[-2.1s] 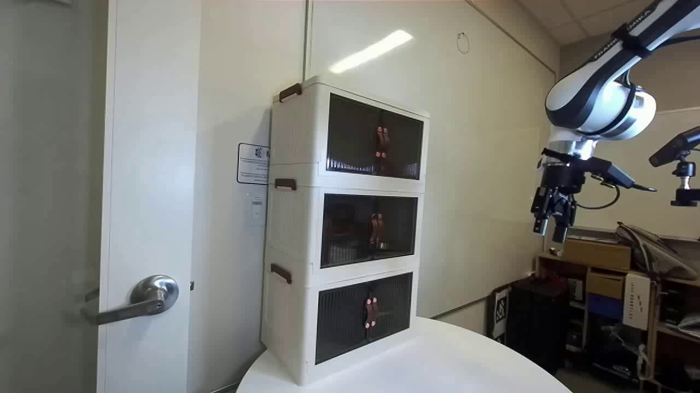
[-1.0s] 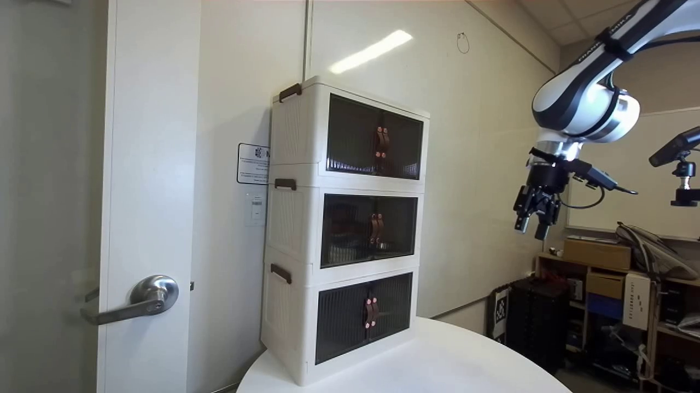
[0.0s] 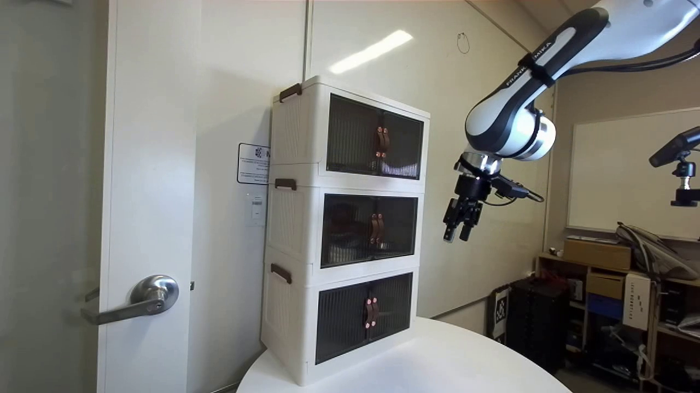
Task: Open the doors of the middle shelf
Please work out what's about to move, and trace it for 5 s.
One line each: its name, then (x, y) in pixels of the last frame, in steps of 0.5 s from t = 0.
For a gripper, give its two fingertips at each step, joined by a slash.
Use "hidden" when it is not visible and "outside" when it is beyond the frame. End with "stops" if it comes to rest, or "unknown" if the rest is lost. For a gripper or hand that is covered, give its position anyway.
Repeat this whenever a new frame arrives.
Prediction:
gripper: (462, 238)/(447, 241) (432, 235)/(417, 244) (416, 215)/(401, 228) (399, 219)/(379, 232) (390, 212)/(367, 224) (394, 222)/(370, 234) (395, 226)/(369, 236) (392, 223)/(366, 232) (386, 223)/(371, 228) (374, 223)/(373, 224) (375, 223)/(374, 224)

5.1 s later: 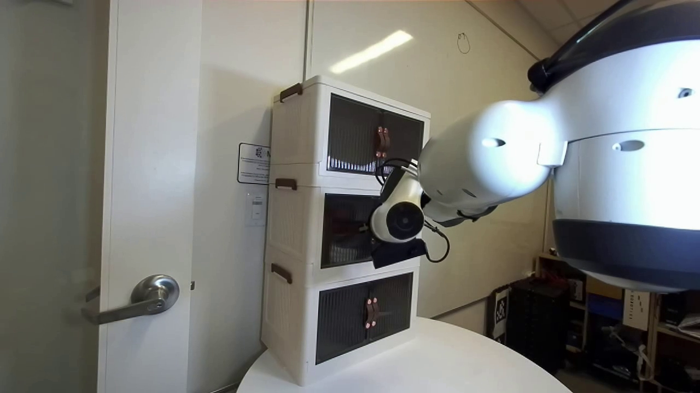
smoky ribbed cabinet door with brown handle: (349, 229) (350, 230) (351, 230) (352, 230) (355, 231) (357, 233) (356, 235) (357, 236) (360, 236) (362, 235) (354, 237)
gripper: (375, 223)/(374, 224) (376, 224)/(375, 224) (377, 224)/(376, 224) (379, 225)/(378, 225) (383, 228)/(382, 228) (388, 232)/(387, 232) (386, 236)/(385, 236) (384, 237)/(384, 237) (391, 239)/(390, 239) (439, 304)/(431, 305) (469, 306)/(456, 311)

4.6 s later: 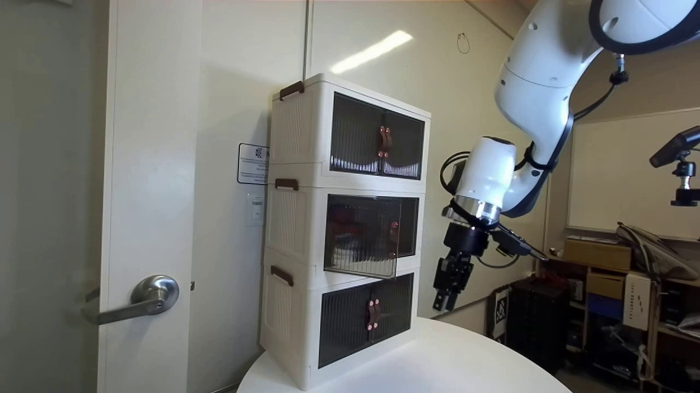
gripper: (447, 309)/(438, 311) (471, 303)/(459, 307) (476, 290)/(464, 295) (480, 287)/(469, 296) (472, 269)/(461, 280) (449, 246)/(437, 253) (427, 228)/(415, 230) (419, 220)/(409, 221) (412, 221)/(405, 220) (401, 234)/(394, 236) (387, 230)/(379, 234)

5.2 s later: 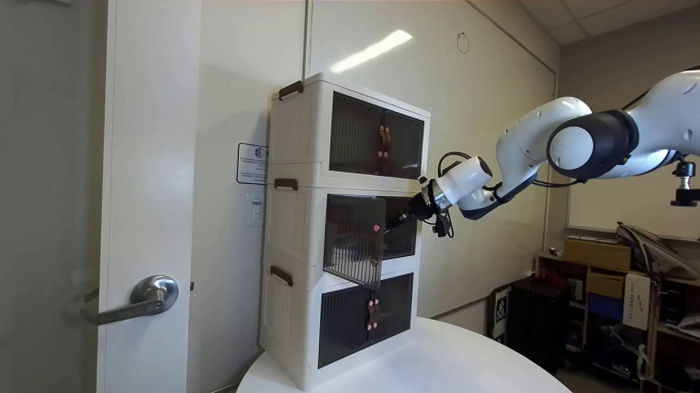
smoky ribbed cabinet door with brown handle: (397, 228) (397, 228) (397, 228) (397, 228) (397, 228) (397, 228) (399, 229) (404, 230) (412, 231) (421, 231) (431, 231)
gripper: (386, 230)/(379, 234) (383, 230)/(381, 231) (381, 231)/(380, 231) (381, 231)/(381, 231) (382, 231)/(382, 231) (384, 231)/(383, 232) (388, 232)/(388, 232) (400, 234)/(400, 234) (412, 236)/(412, 236) (429, 237)/(428, 238) (448, 238)/(447, 238)

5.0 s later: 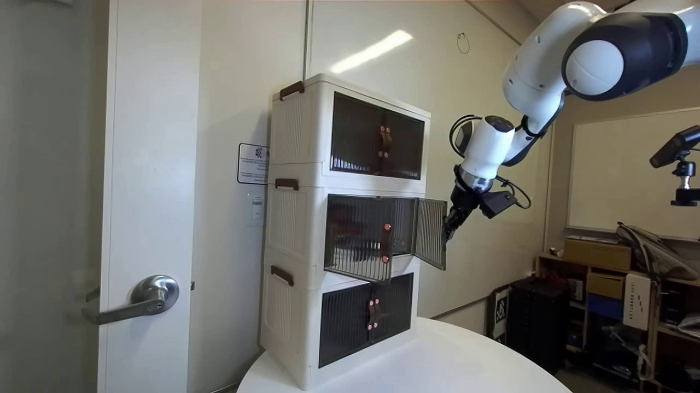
gripper: (448, 238)/(447, 238) (466, 237)/(466, 237) (471, 236)/(470, 237) (480, 239)/(474, 241) (494, 241)/(474, 247) (490, 245)/(467, 248) (482, 261)/(461, 261) (477, 292)/(460, 288) (486, 299)/(475, 300) (483, 270)/(476, 276) (474, 241)/(466, 248)

